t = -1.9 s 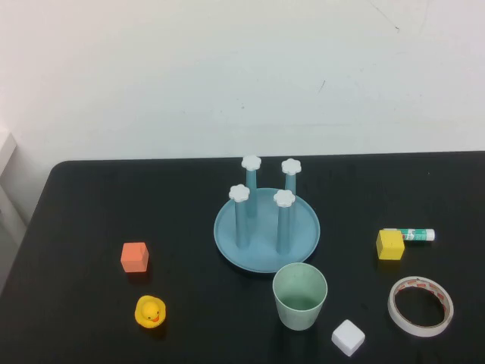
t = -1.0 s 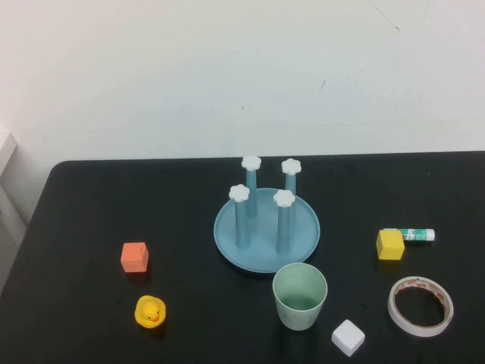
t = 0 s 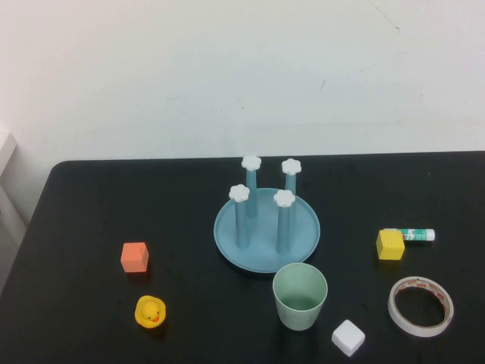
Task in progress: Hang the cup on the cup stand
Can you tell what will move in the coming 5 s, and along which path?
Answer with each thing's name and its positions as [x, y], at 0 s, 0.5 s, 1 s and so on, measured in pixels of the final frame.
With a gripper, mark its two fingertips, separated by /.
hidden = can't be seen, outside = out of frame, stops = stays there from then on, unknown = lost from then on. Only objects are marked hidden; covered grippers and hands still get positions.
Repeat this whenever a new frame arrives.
light green cup: [300, 296] [300, 296] [300, 296] [300, 296] [300, 296] [300, 296] [273, 282] [136, 196] [53, 262] [32, 306] [17, 268]
robot's left gripper: outside outside outside outside outside outside outside/[0, 261] [38, 291]/outside [45, 294]/outside [36, 287]/outside outside
robot's right gripper: outside outside outside [483, 230]/[483, 230] [329, 275]/[334, 269] [295, 283]/[310, 268] [289, 277]/[290, 276] [151, 177]/[152, 176] [62, 232]/[63, 230] [25, 268]/[27, 264] [59, 283]/[73, 242]

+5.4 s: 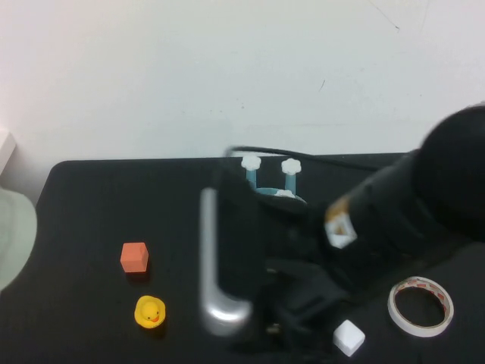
light green cup: [5, 237] [82, 141] [203, 116] [252, 133] [251, 162] [250, 174] stops
robot's left gripper: outside [87, 83]/[131, 103] [225, 84]/[244, 104] [270, 101]/[289, 121] [269, 113]/[288, 137] [256, 73]/[263, 82] outside outside outside outside [2, 353]/[2, 354]
robot's right gripper: [226, 344]/[227, 310] [422, 335]/[423, 334] outside outside outside outside outside outside stops

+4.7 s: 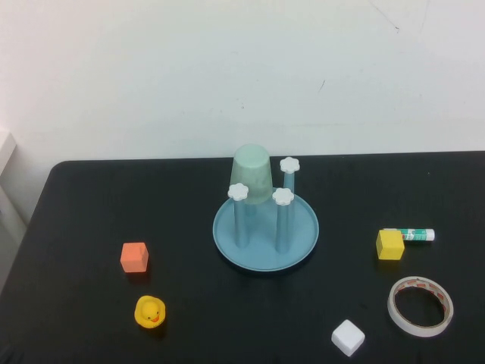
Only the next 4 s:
robot's left gripper: [10, 356]/[11, 356] outside outside stops

